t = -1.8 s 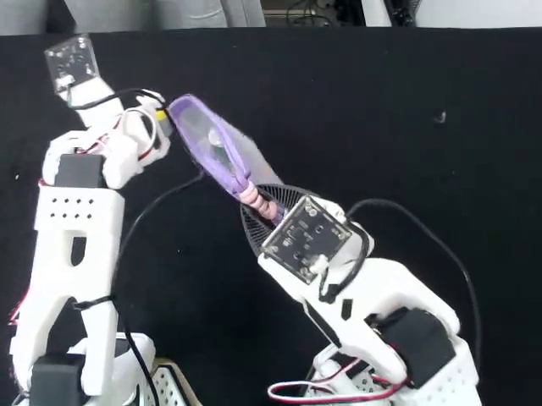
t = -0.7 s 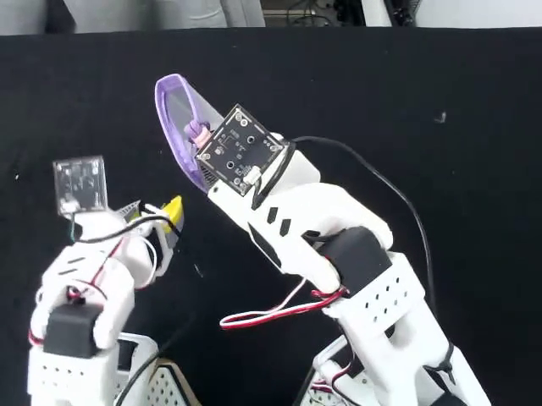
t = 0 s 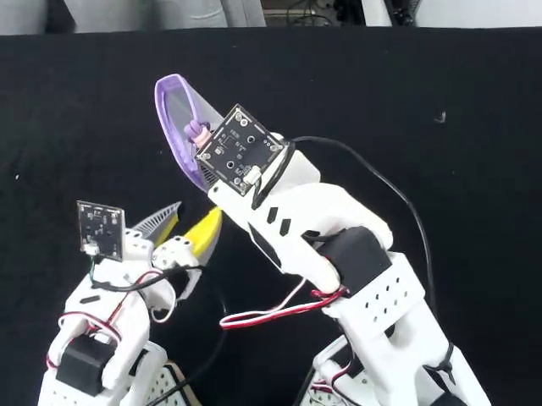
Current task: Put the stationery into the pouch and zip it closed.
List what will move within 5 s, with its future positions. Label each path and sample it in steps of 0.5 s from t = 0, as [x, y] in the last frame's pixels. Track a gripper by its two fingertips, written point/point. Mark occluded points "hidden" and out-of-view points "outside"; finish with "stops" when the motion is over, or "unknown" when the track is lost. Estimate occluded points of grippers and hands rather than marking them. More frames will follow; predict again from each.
purple mesh zipper pouch: [204, 143] [209, 145] [211, 142] [212, 141] [212, 142] [212, 143] [209, 142] [210, 148] [211, 153] [213, 159] [213, 159]
left gripper: [181, 201]/[220, 207] [189, 183]/[225, 196] [181, 167]/[212, 182] [171, 169]/[203, 177] [158, 171]/[196, 169] [159, 151]/[195, 156] [167, 147]/[195, 158] [170, 158]/[195, 164] [174, 169]/[196, 171] [178, 179]/[196, 177] [178, 179]/[196, 177]
right gripper: [194, 153]/[207, 135] [194, 153]/[207, 135] [194, 153]/[207, 135] [194, 153]/[207, 135] [194, 153]/[207, 135] [194, 153]/[207, 135] [194, 154]/[207, 136] [216, 136]/[231, 121] [238, 117]/[255, 105] [260, 99]/[279, 90] [225, 154]/[249, 130]

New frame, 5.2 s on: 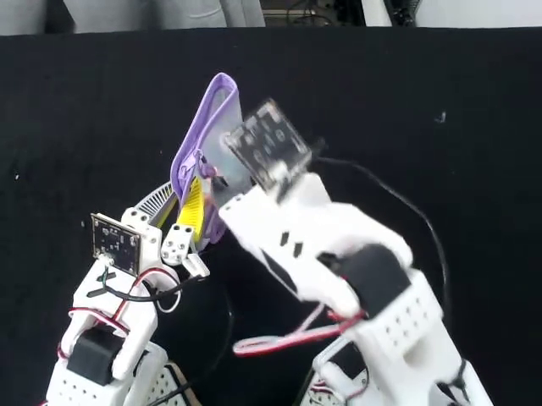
purple mesh zipper pouch: [213, 159] [203, 158] stops
left gripper: [178, 179]/[196, 177] [168, 173]/[185, 170] [167, 173]/[185, 170] stops
right gripper: [211, 176]/[237, 145] [207, 189]/[241, 162] [191, 187]/[224, 156] [197, 176]/[228, 148] [193, 175]/[215, 156] [195, 157]/[212, 141] [199, 135]/[213, 118] [199, 106]/[209, 90] [218, 69]/[229, 53] [233, 43]/[245, 30] [246, 41]/[257, 27]

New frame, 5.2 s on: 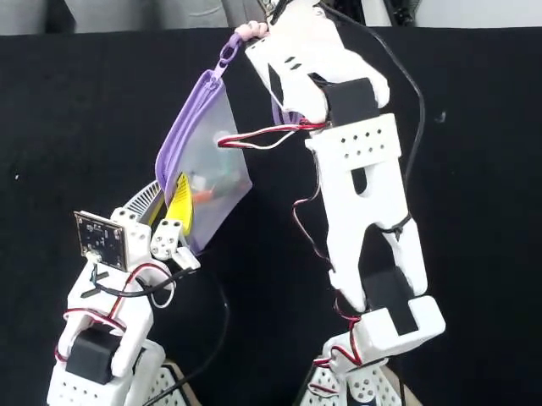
purple mesh zipper pouch: [202, 160] [216, 142] [202, 137] [228, 107] [231, 113] [226, 128] [223, 141] stops
orange-capped marker: [213, 193] [219, 179] [208, 175] [213, 140] [209, 138] [202, 146] [196, 152] stops
green and white glue stick: [227, 158] [238, 149] [234, 148] [245, 140] [239, 149] [228, 162] [219, 172] stops
left gripper: [165, 177]/[184, 173] [172, 176]/[216, 182] [120, 171]/[162, 160] [95, 171]/[134, 153] [91, 171]/[130, 152] [91, 171]/[130, 152] [90, 170]/[123, 154] [98, 178]/[108, 174] [121, 207]/[127, 207] [134, 237]/[141, 237] [145, 264]/[152, 264]
right gripper: [252, 41]/[263, 25] [276, 33]/[287, 19] [272, 57]/[283, 44] [280, 88]/[290, 79] [285, 106]/[300, 98] [290, 121]/[310, 112] [295, 134]/[322, 124] [309, 154]/[337, 142] [331, 187]/[351, 177] [343, 215]/[355, 211] [341, 247]/[351, 245]

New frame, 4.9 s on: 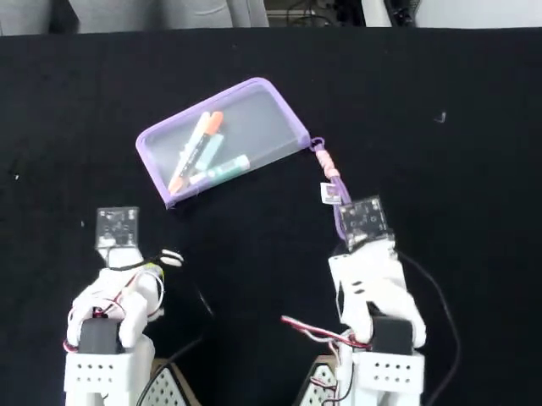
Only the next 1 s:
right gripper: [340, 244]/[351, 242] [345, 259]/[355, 257] [348, 264]/[357, 261]

